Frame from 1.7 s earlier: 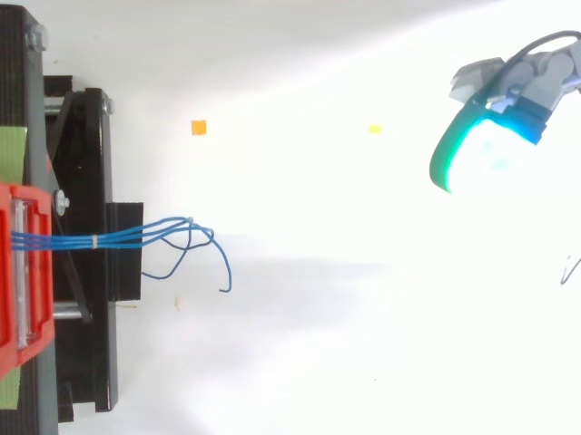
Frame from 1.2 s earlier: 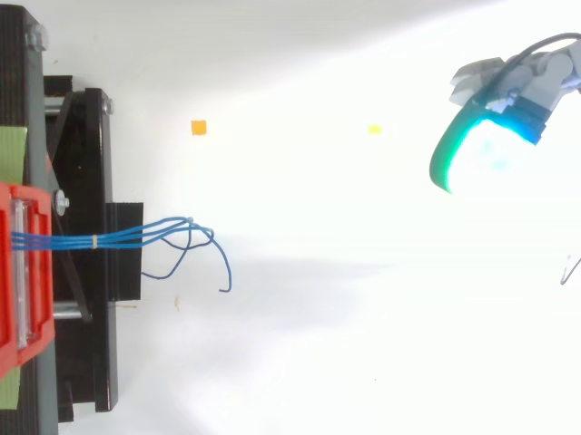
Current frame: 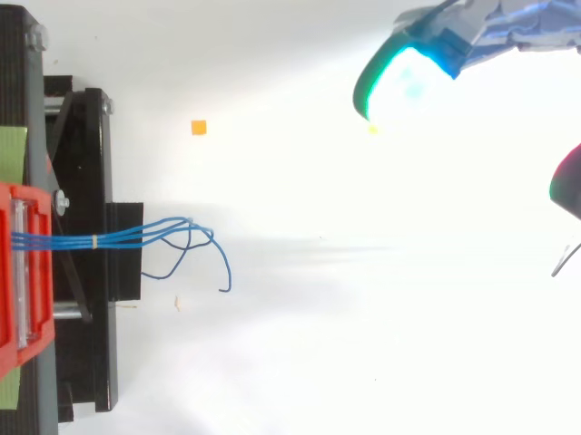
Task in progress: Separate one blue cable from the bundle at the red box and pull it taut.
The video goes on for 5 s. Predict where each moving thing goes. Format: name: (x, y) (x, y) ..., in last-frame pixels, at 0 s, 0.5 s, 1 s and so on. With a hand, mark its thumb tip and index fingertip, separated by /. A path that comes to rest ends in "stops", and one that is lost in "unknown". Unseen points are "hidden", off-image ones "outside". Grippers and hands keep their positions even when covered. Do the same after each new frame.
blue cable: (150, 228) (150, 228) (150, 228) (150, 228) (150, 228) (150, 228) (150, 228) (150, 228) (155, 230) (160, 224) (164, 216)
blue cable: (136, 237) (136, 237) (136, 237) (136, 237) (136, 237) (136, 237) (136, 237) (136, 237) (142, 240) (145, 236) (146, 228)
blue cable: (134, 246) (134, 246) (134, 246) (134, 246) (134, 246) (134, 246) (134, 246) (134, 246) (139, 248) (142, 245) (144, 239)
robot hand with glowing fingertips: (552, 191)/(390, 122) (467, 197)/(338, 126) (389, 198)/(282, 125) (298, 190)/(208, 124) (223, 202)/(145, 151) (216, 247)/(137, 210) (205, 262)/(123, 233) (192, 274)/(103, 252) (198, 274)/(110, 265) (196, 268)/(109, 266) (194, 257)/(111, 260)

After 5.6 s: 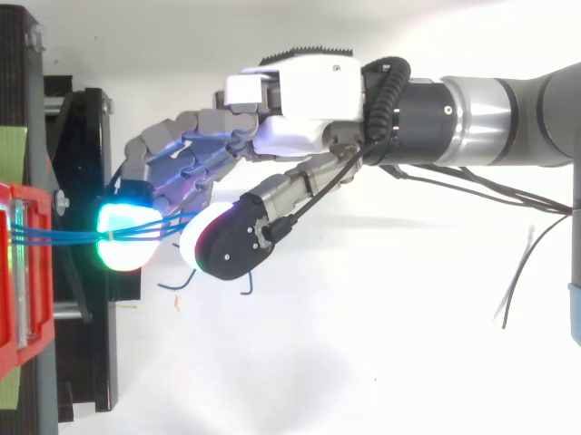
blue cable: (160, 221) (160, 218) (162, 218) (158, 219) (158, 219) (158, 218) (161, 210) (162, 208) (163, 210) (165, 211) (168, 213)
robot hand with glowing fingertips: (188, 256)/(123, 260) (175, 258)/(118, 258) (166, 256)/(119, 260) (163, 250)/(123, 246) (153, 261)/(116, 256) (144, 271)/(111, 264) (141, 265)/(115, 259) (136, 256)/(118, 256) (136, 256)/(119, 256) (138, 260)/(120, 257) (139, 263)/(121, 257)

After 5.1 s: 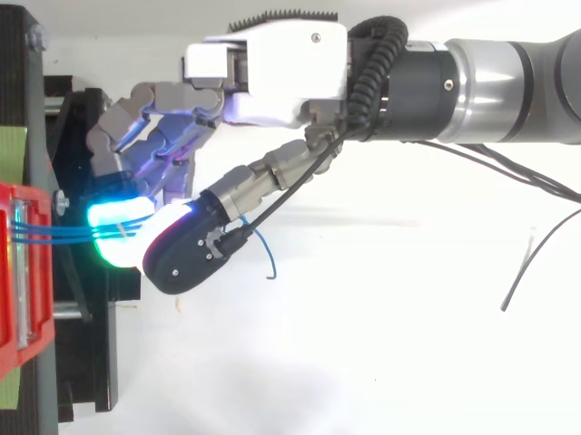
blue cable: (147, 234) (147, 232) (147, 233) (147, 240) (148, 245) (149, 250) (148, 259) (147, 270) (146, 275) (147, 270) (147, 270)
robot hand with glowing fingertips: (140, 264)/(122, 257) (138, 253)/(126, 256) (142, 256)/(130, 254) (159, 278)/(135, 255) (166, 291)/(142, 260) (162, 295)/(147, 265) (159, 293)/(148, 264) (164, 295)/(148, 263) (156, 291)/(129, 264) (109, 243)/(125, 259) (118, 253)/(130, 259)

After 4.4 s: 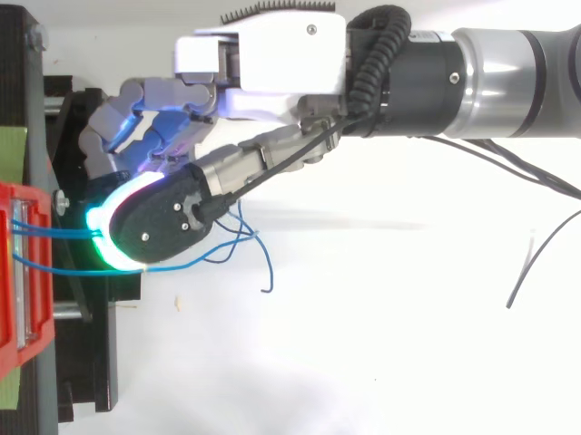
blue cable: (169, 222) (168, 221) (168, 221) (167, 220) (170, 214) (169, 215) (169, 222) (170, 230) (171, 238) (172, 242) (176, 243)
blue cable: (145, 233) (145, 233) (144, 232) (143, 232) (143, 229) (143, 229) (143, 234) (142, 240) (142, 245) (140, 250) (140, 252)
blue cable: (147, 270) (147, 270) (146, 269) (146, 269) (148, 266) (148, 261) (148, 267) (148, 275) (148, 284) stops
robot hand with glowing fingertips: (107, 241)/(124, 259) (117, 251)/(129, 259) (126, 261)/(133, 259) (135, 271)/(138, 259) (154, 279)/(140, 252) (142, 251)/(156, 244) (152, 257)/(163, 247) (168, 271)/(167, 252) (183, 284)/(172, 256) (184, 290)/(172, 260) (168, 285)/(171, 262)

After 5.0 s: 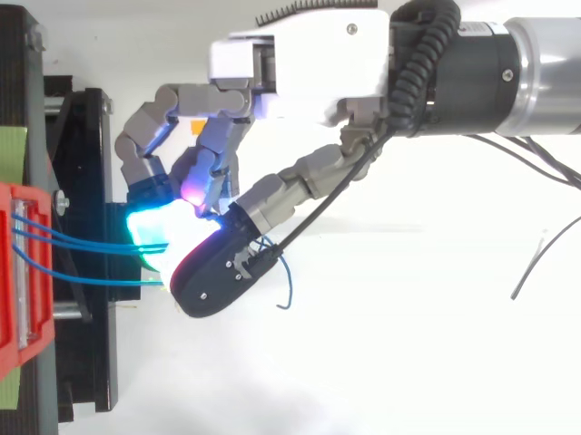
blue cable: (176, 243) (174, 246) (177, 245) (178, 247) (178, 248) (178, 250) (176, 256) (177, 265) (182, 278) (193, 267) (203, 249)
blue cable: (140, 252) (139, 256) (138, 256) (135, 262) (133, 267) (132, 268) (130, 269) (128, 271) (125, 275) stops
blue cable: (150, 284) (150, 285) (150, 286) (150, 286) (150, 286) (150, 287) (149, 290) (148, 296) (149, 307) (151, 310) (153, 300)
robot hand with glowing fingertips: (168, 285)/(171, 262) (197, 311)/(173, 266) (164, 287)/(180, 265) (184, 305)/(181, 266) (192, 313)/(181, 266) (161, 290)/(178, 267) (157, 296)/(174, 274) (159, 301)/(175, 285) (185, 313)/(200, 299) (235, 300)/(240, 291) (241, 278)/(242, 271)

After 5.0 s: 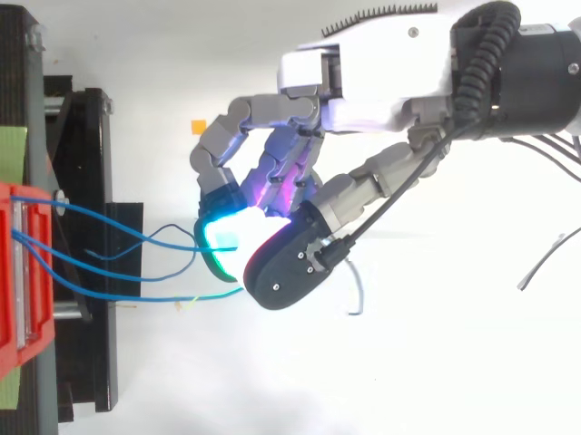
blue cable: (203, 249) (214, 249) (205, 249) (198, 249) (204, 255) (210, 258) (212, 262) (211, 265) (208, 267) (204, 270) (198, 275)
blue cable: (153, 300) (154, 293) (153, 294) (153, 296) (153, 299) (153, 301) (153, 304) (153, 306) (152, 310) (150, 329) (149, 336)
robot hand with glowing fingertips: (241, 278)/(242, 271) (240, 276)/(241, 270) (238, 277)/(239, 270) (237, 279)/(237, 271) (235, 286)/(234, 275) (232, 290)/(231, 278) (229, 295)/(228, 282) (229, 297)/(226, 284) stops

